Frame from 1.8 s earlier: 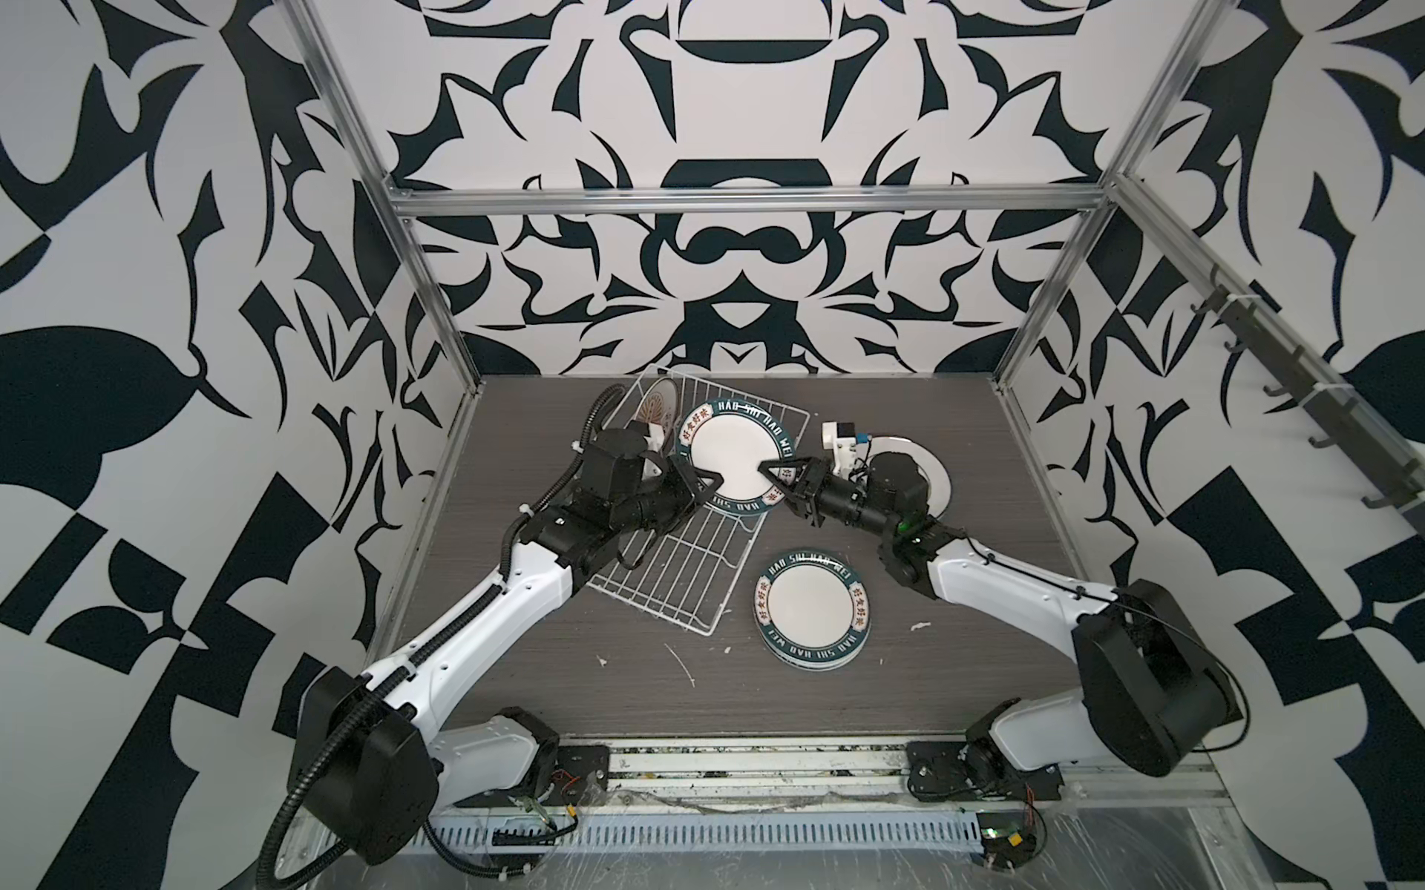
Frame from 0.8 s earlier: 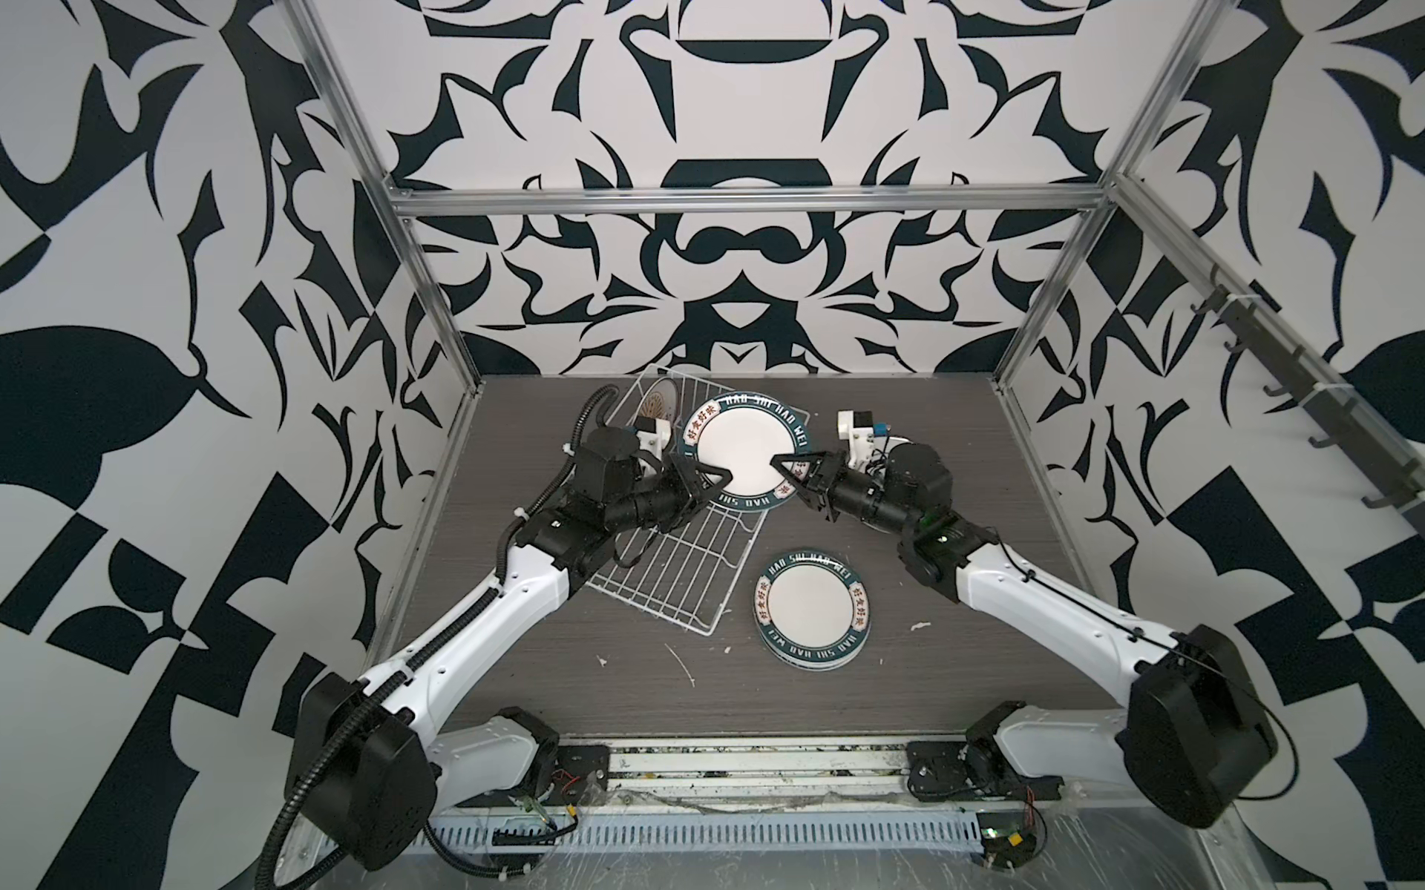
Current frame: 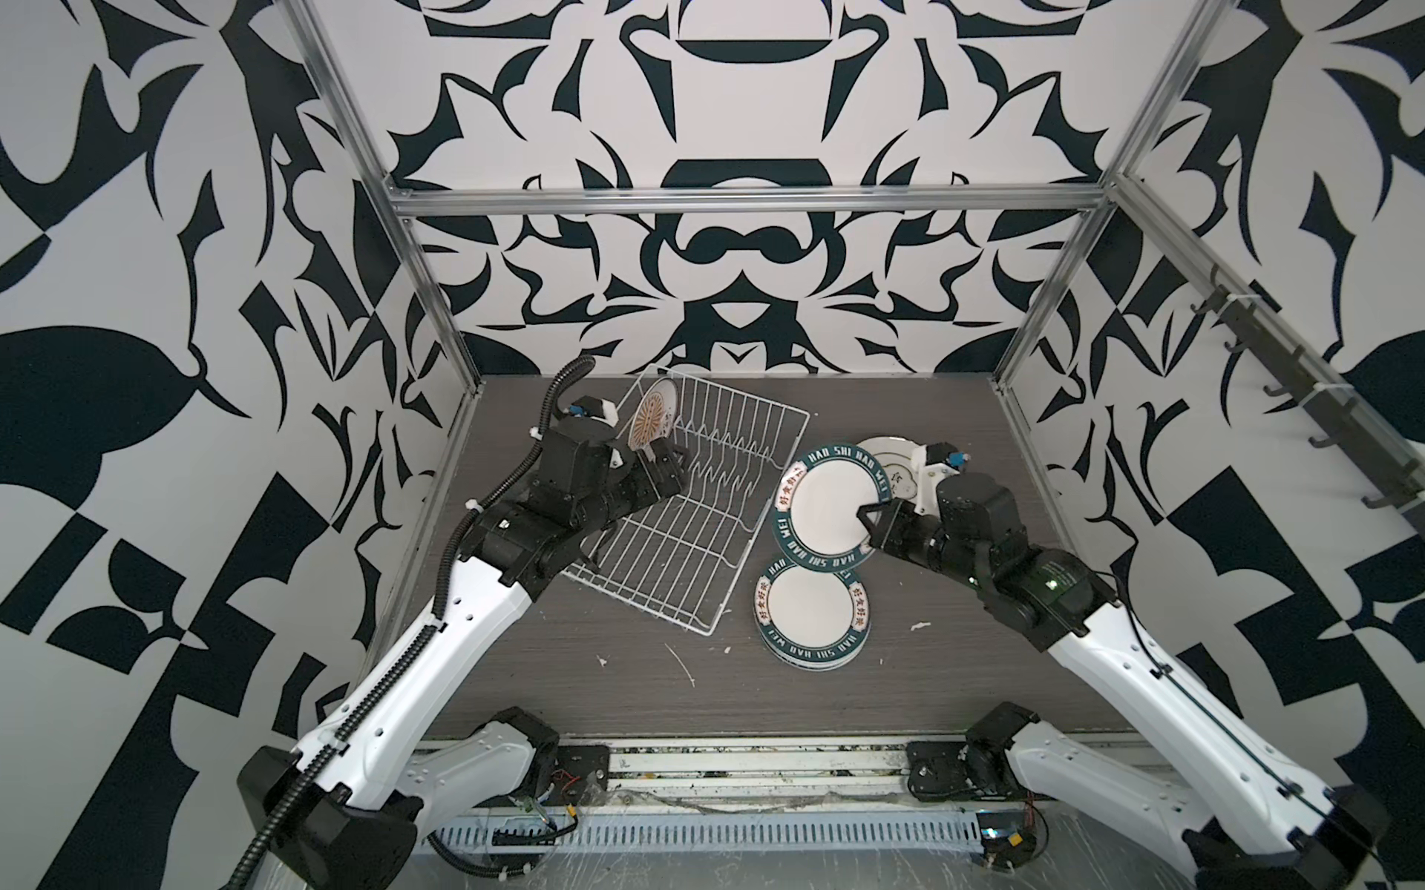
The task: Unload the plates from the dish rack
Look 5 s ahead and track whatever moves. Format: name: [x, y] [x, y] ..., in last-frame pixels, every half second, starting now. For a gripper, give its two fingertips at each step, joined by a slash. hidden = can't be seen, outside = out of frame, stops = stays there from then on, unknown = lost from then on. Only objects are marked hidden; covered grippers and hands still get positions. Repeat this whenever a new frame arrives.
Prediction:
white plate with dark green rim: [833, 507] [857, 583] [837, 594] [830, 603] [825, 605] [817, 602] stops
left gripper: [686, 452]/[686, 476] [644, 452]/[650, 481] [641, 456]/[650, 487] [639, 458]/[650, 489] [639, 462]/[650, 493] [635, 466]/[647, 501] [635, 469]/[646, 504] [636, 471]/[646, 505] [643, 463]/[653, 493] [652, 438]/[666, 458] [650, 416]/[673, 424]
right gripper: [857, 510]/[862, 518] [880, 578]/[882, 587] [859, 587]/[864, 596] [855, 599]/[859, 607] [849, 604]/[854, 613] [841, 598]/[846, 609] [839, 593]/[842, 610] [839, 590]/[841, 612] [838, 584]/[838, 613] [835, 576]/[836, 610] [834, 568]/[836, 606]

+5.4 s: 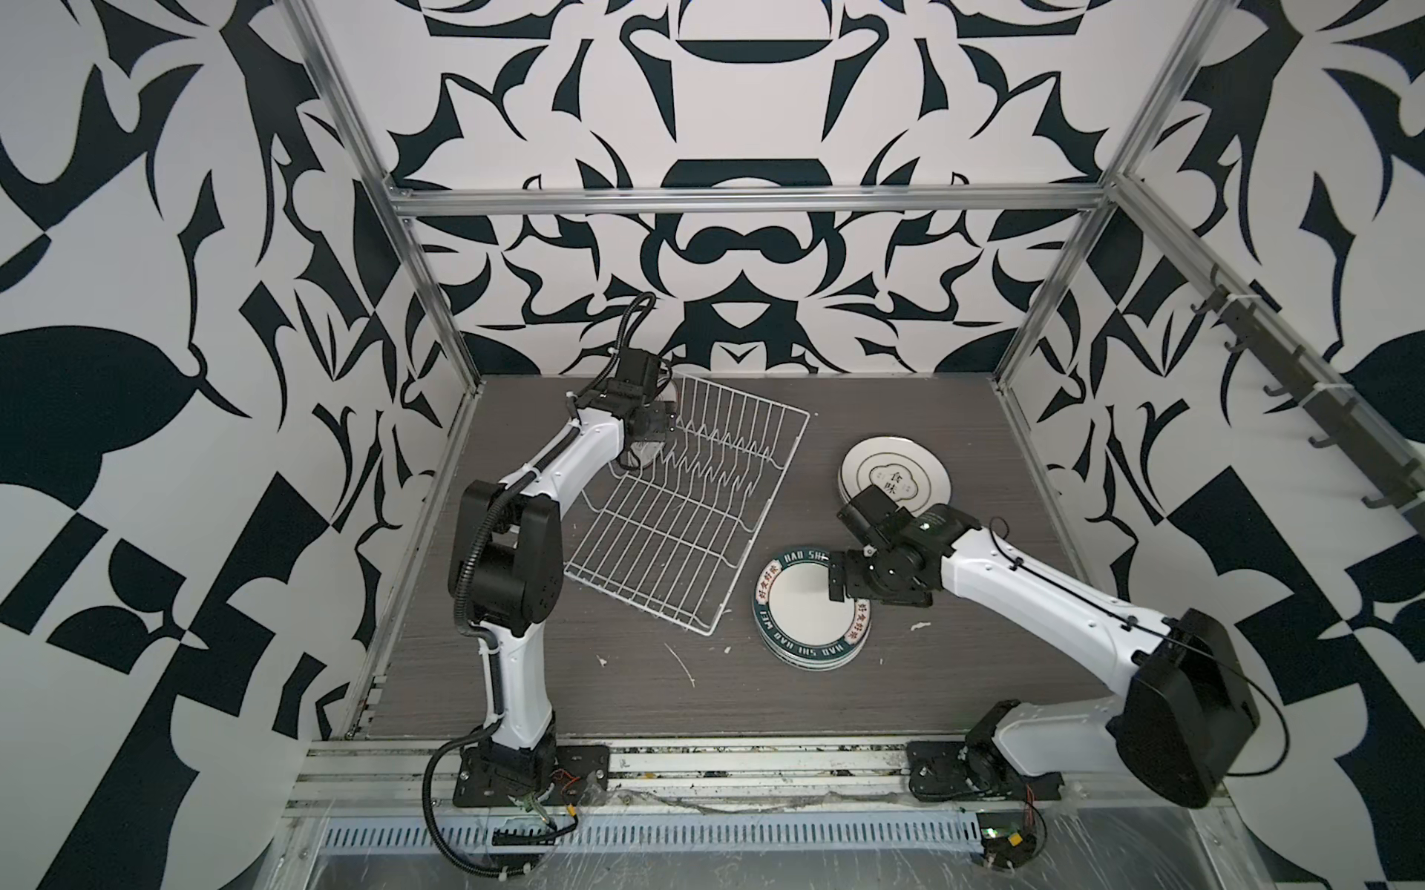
white plate with orange sunburst: [652, 421] [652, 421] [650, 423] [641, 429] [617, 423] [671, 444] [710, 455] [744, 463] [768, 461] [806, 481] [850, 528]
left gripper: [650, 414]/[675, 421] [650, 421]/[668, 425] [648, 423]/[661, 427] [646, 434]/[657, 438] [623, 423]/[632, 429] [664, 453]/[662, 461] [698, 468]/[694, 476] [730, 478]/[726, 485] [751, 477]/[747, 485] [755, 483]/[752, 502] [714, 474]/[717, 500]
right gripper: [830, 561]/[833, 601] [842, 550]/[842, 594] [848, 554]/[848, 601] [848, 556]/[848, 601] [855, 554]/[853, 601] [818, 535]/[833, 573] [792, 511]/[811, 541] [770, 485]/[788, 507] [791, 474]/[801, 488] [830, 485]/[835, 495] [875, 528]/[878, 537]

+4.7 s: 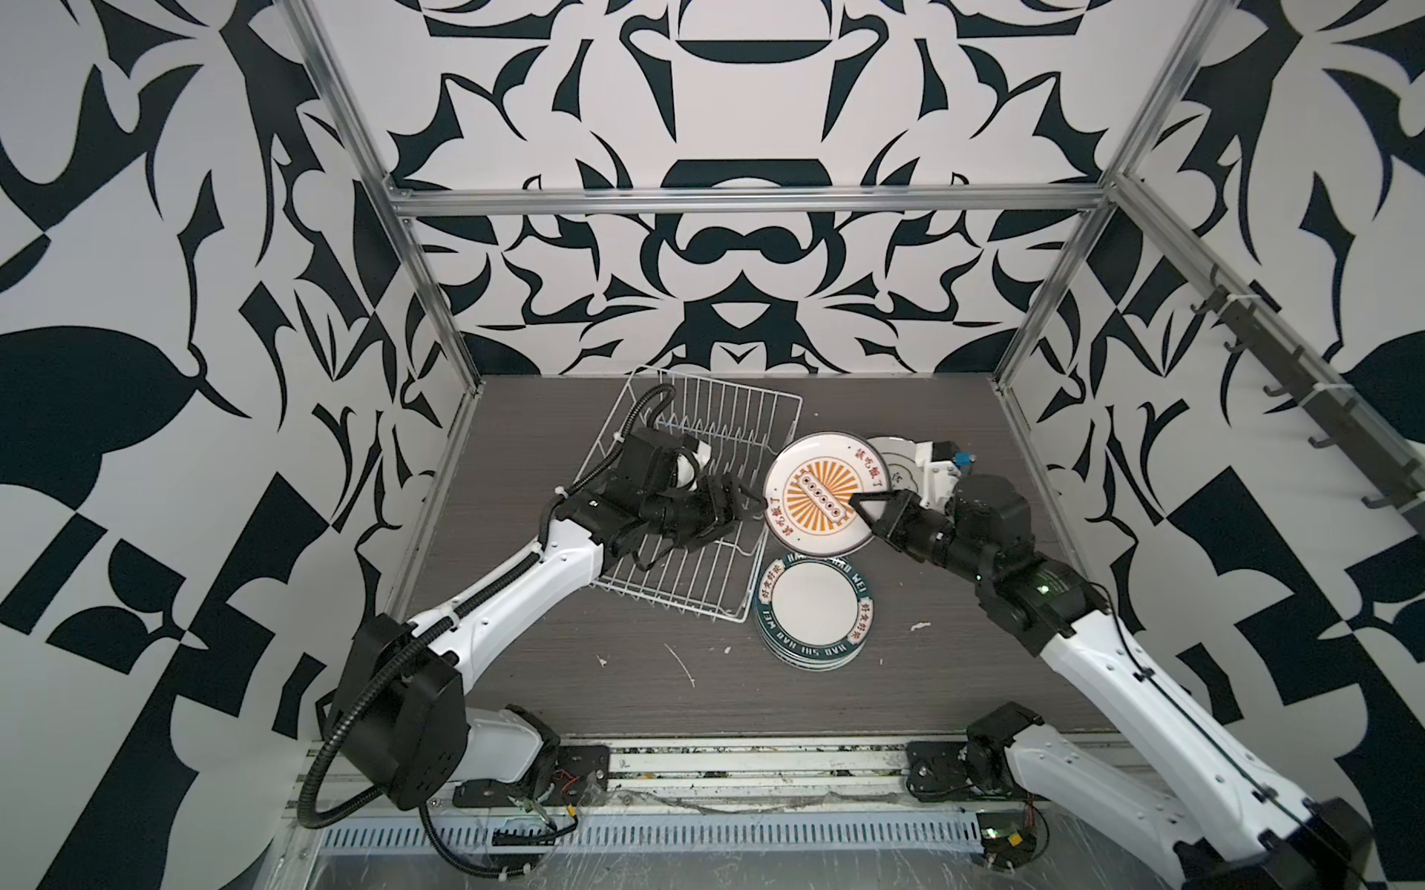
white plate with orange sunburst: [826, 494] [864, 550] [859, 596] [841, 591] [832, 598] [822, 603] stops
left gripper: [753, 487]/[750, 514] [687, 468]/[695, 493] [610, 474]/[628, 516] [590, 476]/[613, 520] [584, 473]/[610, 519] [583, 472]/[610, 518] [577, 470]/[606, 516] [534, 474]/[586, 469] [508, 483]/[582, 472] [489, 493]/[579, 477] [495, 503]/[577, 486]
right gripper: [851, 496]/[855, 505] [888, 548]/[890, 557] [882, 587]/[886, 596] [865, 584]/[869, 593] [858, 592]/[862, 601] [855, 595]/[855, 609] [850, 575]/[844, 603] [848, 518]/[844, 561] [879, 499]/[933, 522] [905, 490]/[1004, 498] [906, 518]/[1000, 521]

